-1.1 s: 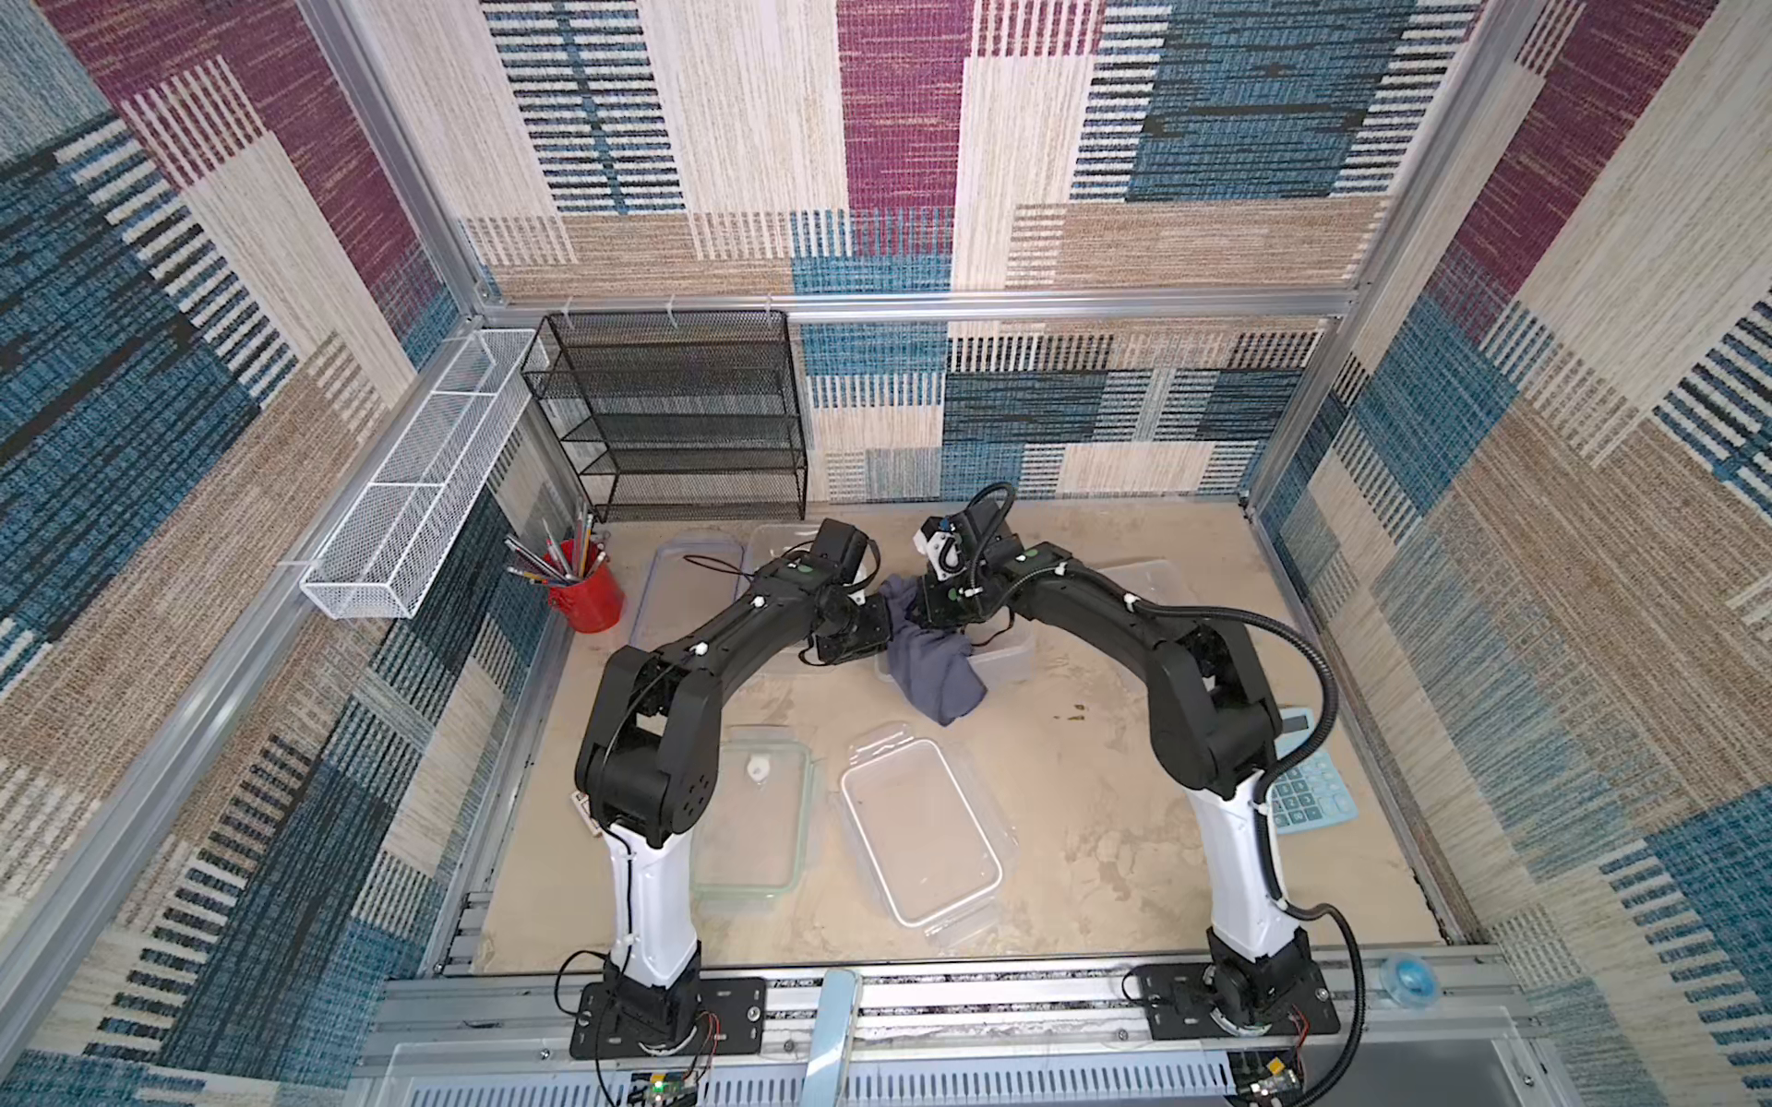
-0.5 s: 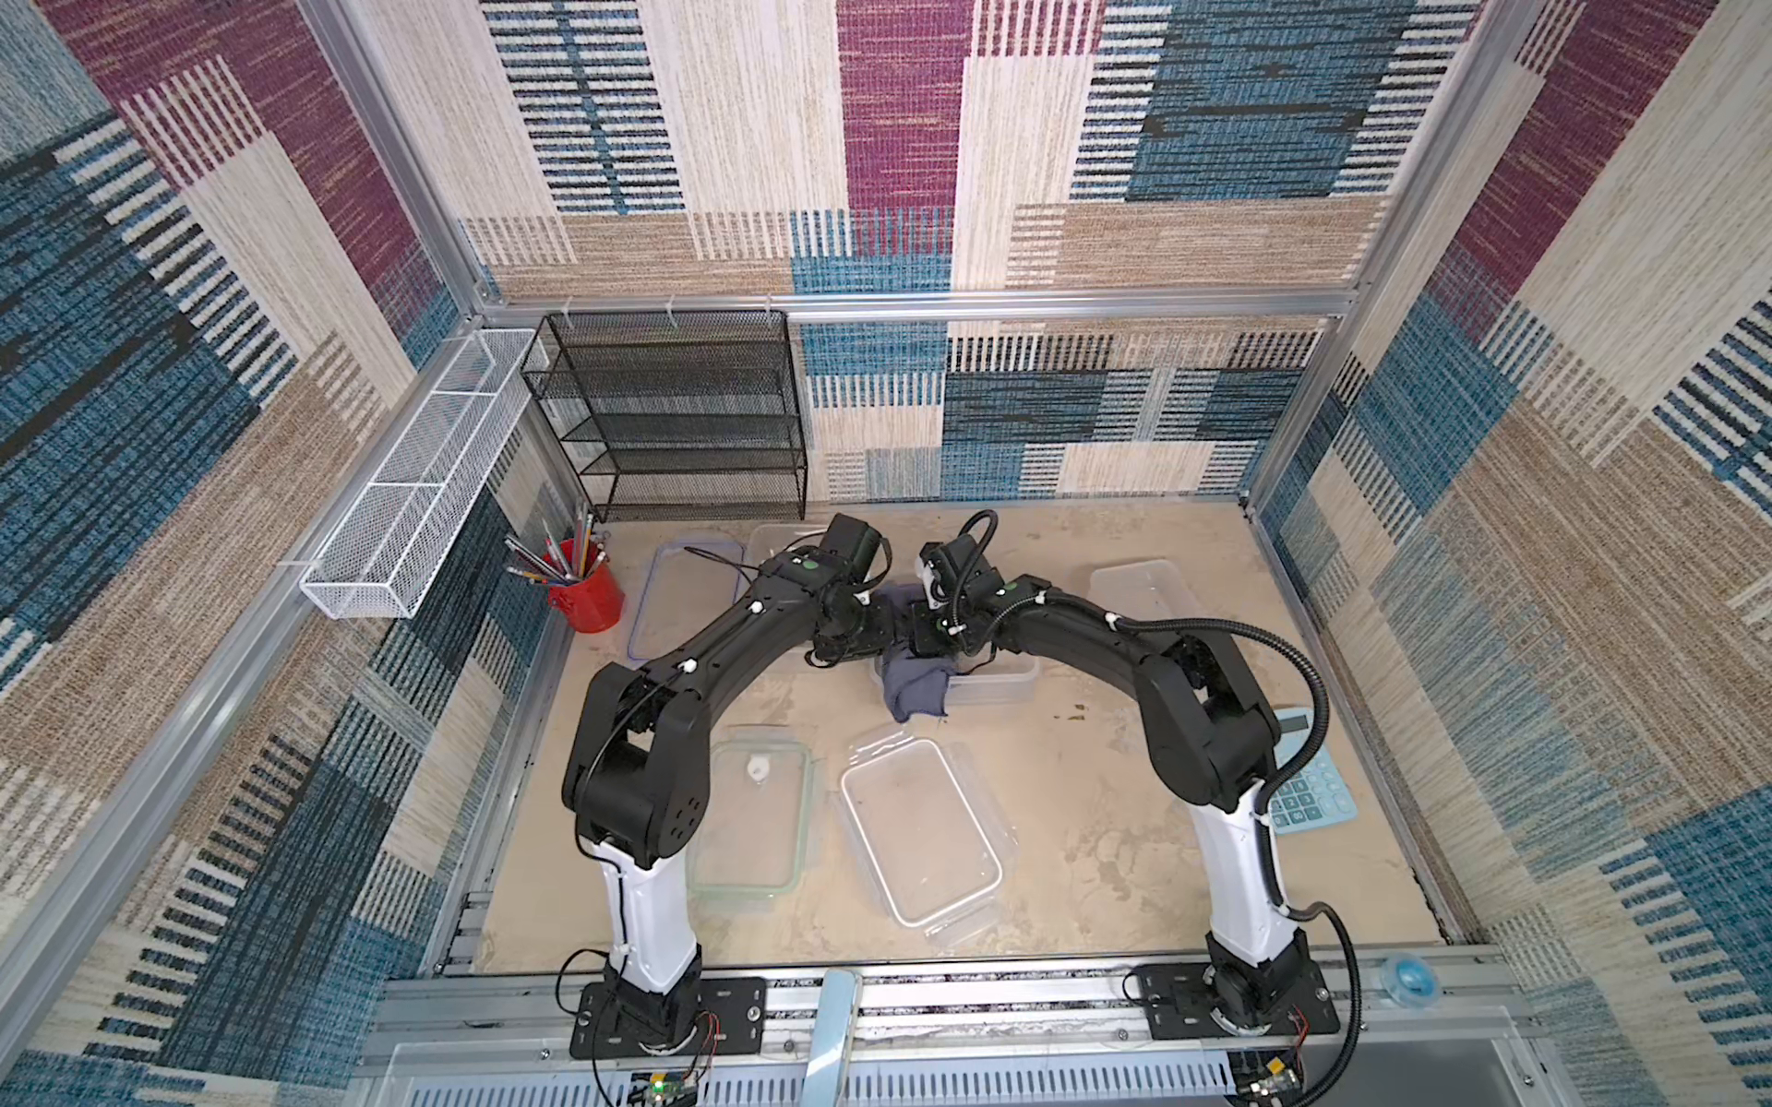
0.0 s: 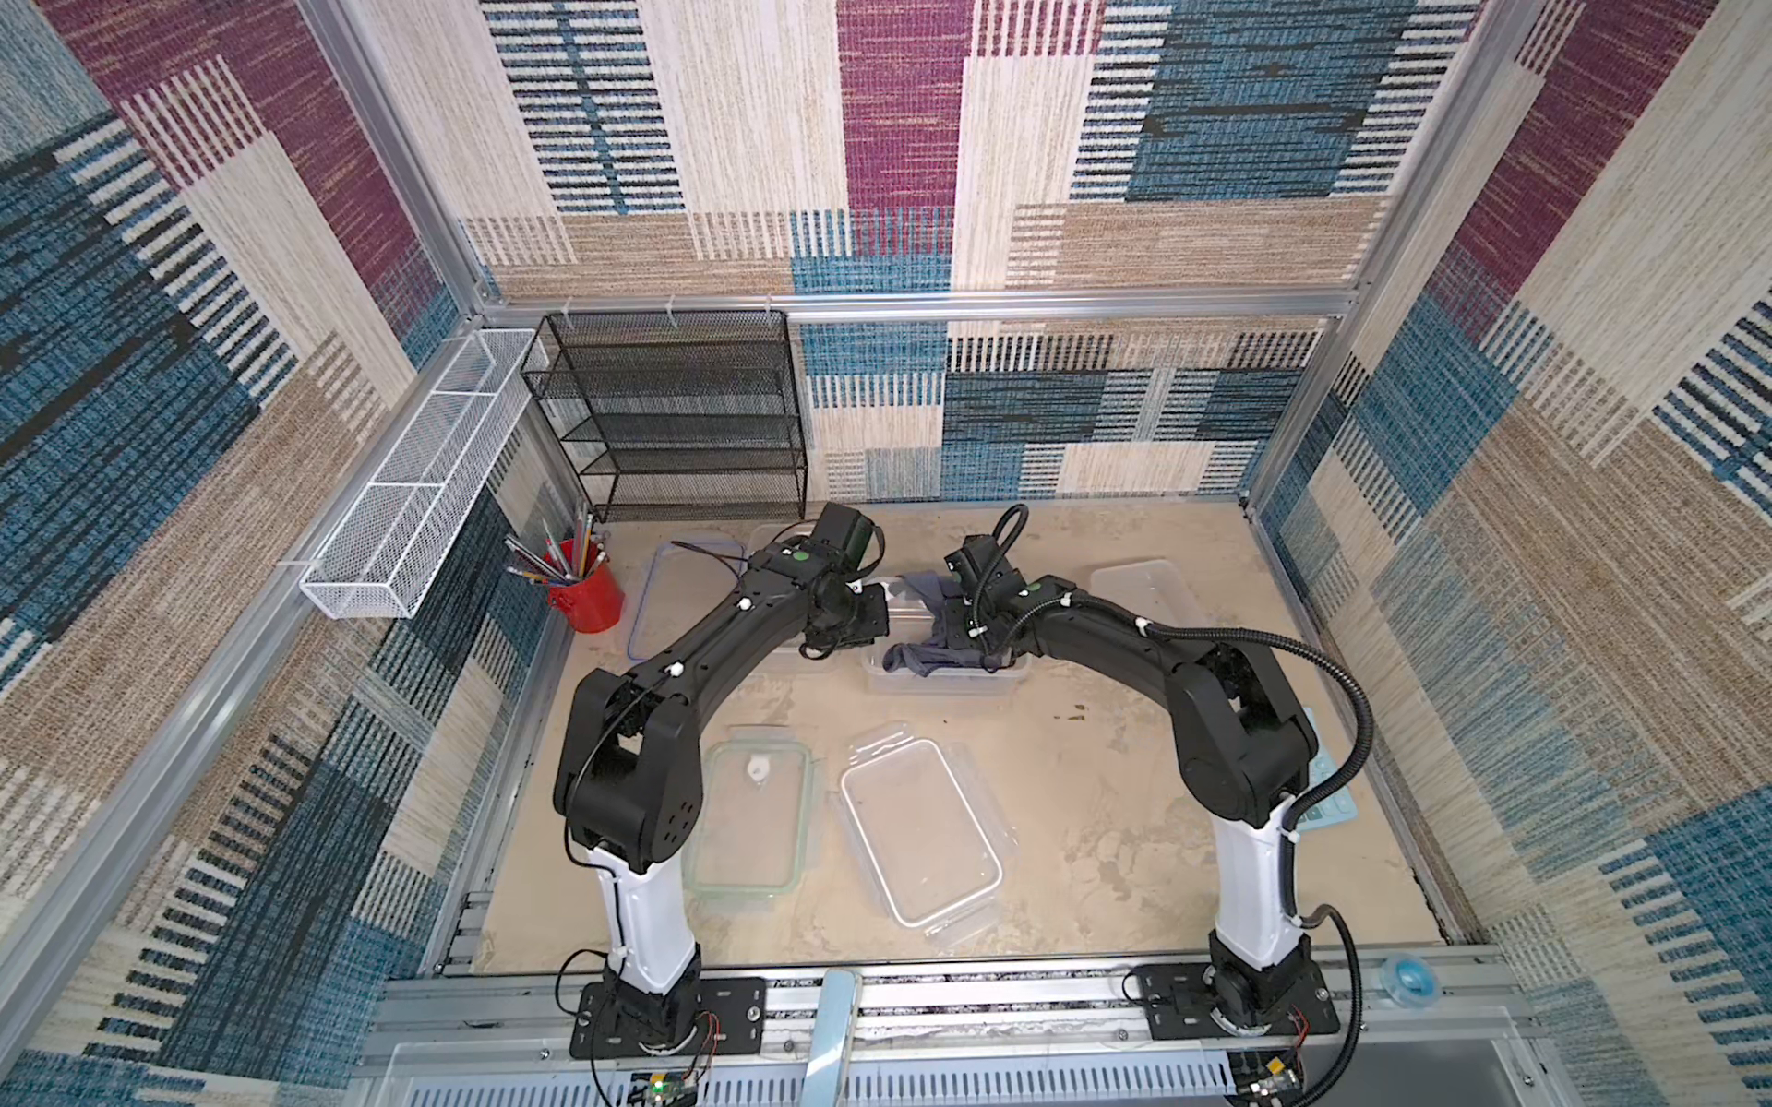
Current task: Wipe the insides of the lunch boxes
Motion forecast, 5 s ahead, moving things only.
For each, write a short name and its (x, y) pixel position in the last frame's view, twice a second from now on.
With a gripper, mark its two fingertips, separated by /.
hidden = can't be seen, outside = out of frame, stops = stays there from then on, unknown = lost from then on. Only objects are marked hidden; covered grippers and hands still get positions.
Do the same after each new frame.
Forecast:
dark blue-grey cloth: (944, 631) (916, 650) (916, 643) (920, 629) (911, 617) (943, 595) (1048, 567) (1115, 641) (1080, 688) (1083, 722) (1085, 720)
clear rectangular lunch box: (950, 634) (925, 653) (935, 631) (928, 618) (905, 620) (913, 621) (920, 625) stops
robot's left gripper: (863, 632)/(868, 631) (843, 648)/(848, 647) (861, 625)/(866, 623) (850, 634)/(855, 633) (833, 622)/(838, 621) (833, 630)/(838, 629) (846, 634)/(851, 633) (852, 630)/(857, 629) (857, 625)/(862, 624) (834, 607)/(889, 599) (781, 539)/(852, 535)
robot's right gripper: (972, 624)/(974, 624) (917, 671)/(918, 671) (864, 628)/(866, 628) (961, 598)/(963, 597) (948, 642)/(949, 641) (949, 520)/(951, 520) (1092, 472)/(1094, 472) (1094, 557)/(1095, 557) (1050, 628)/(1051, 628) (1057, 642)/(1116, 646) (1091, 589)/(1166, 586)

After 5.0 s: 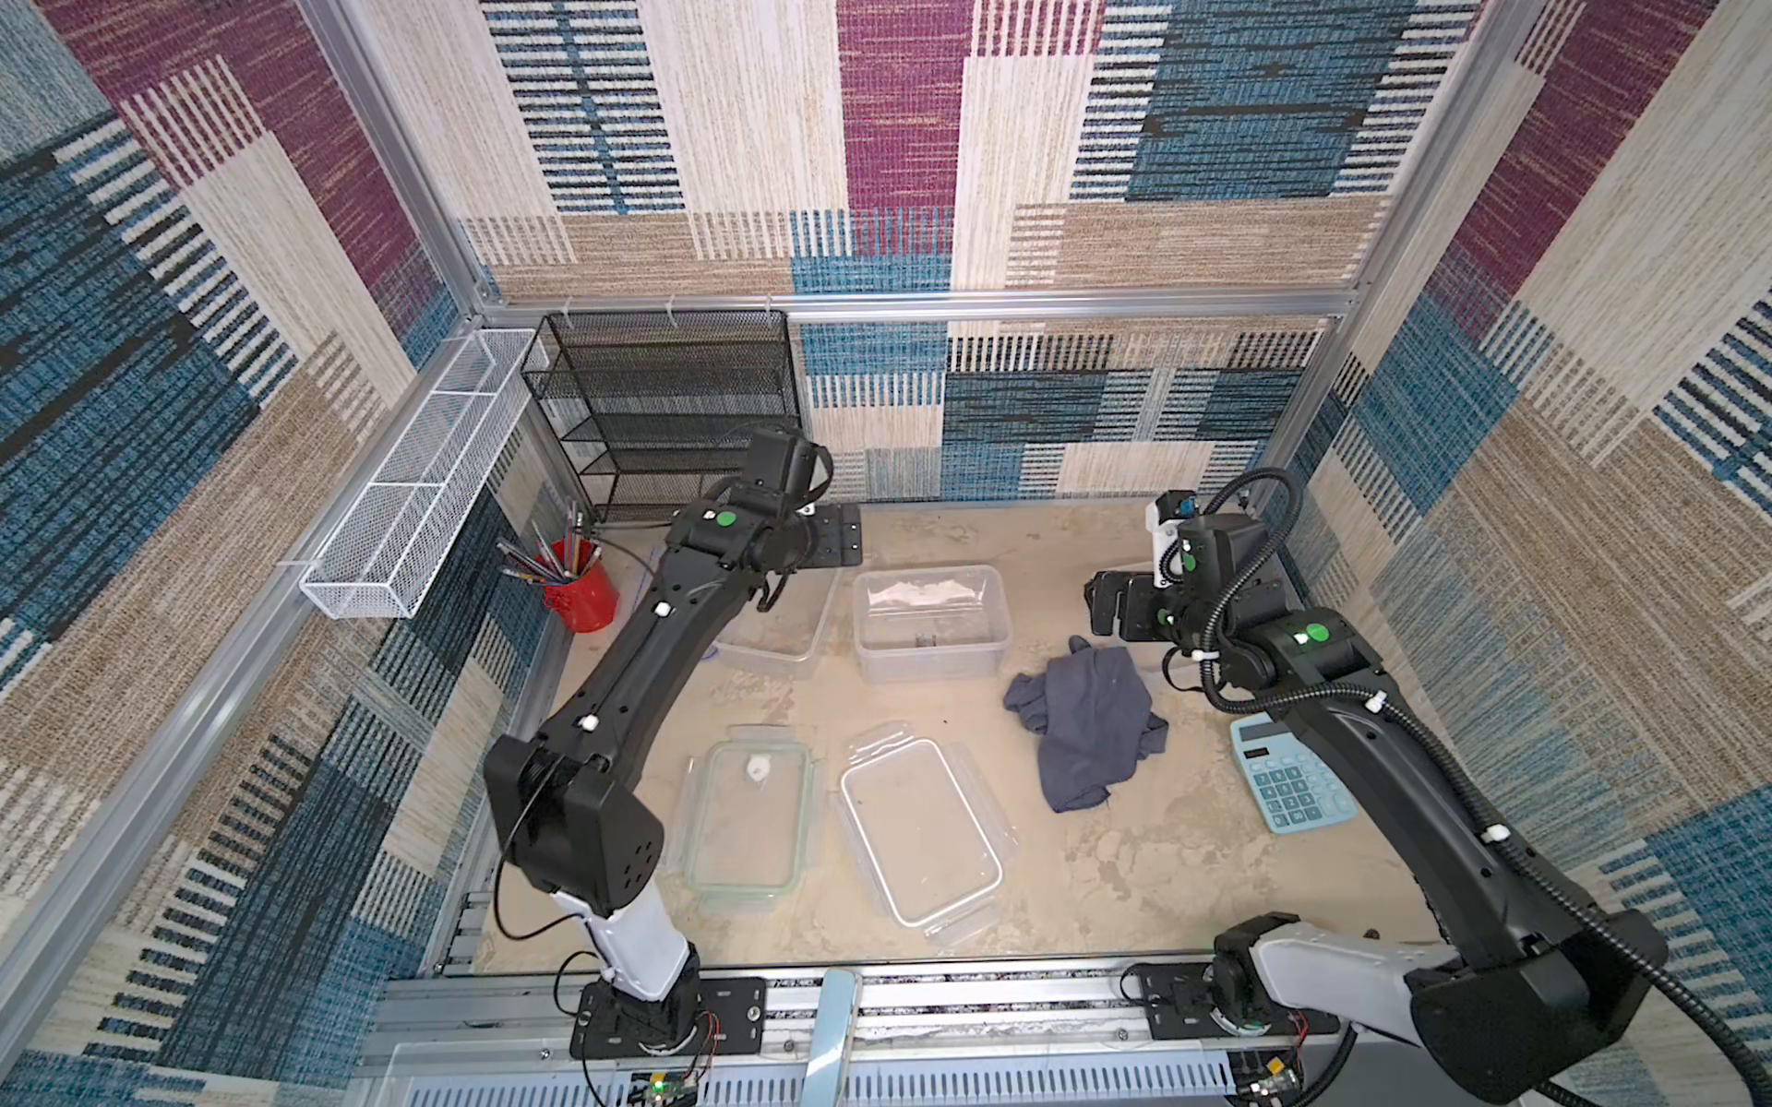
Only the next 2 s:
robot's left gripper: (780, 539)/(851, 535) (645, 643)/(715, 628) (663, 639)/(728, 627) (646, 666)/(714, 652) (656, 686)/(724, 677)
robot's right gripper: (1091, 589)/(1166, 586) (1138, 636)/(1209, 638) (1142, 642)/(1213, 644) stops

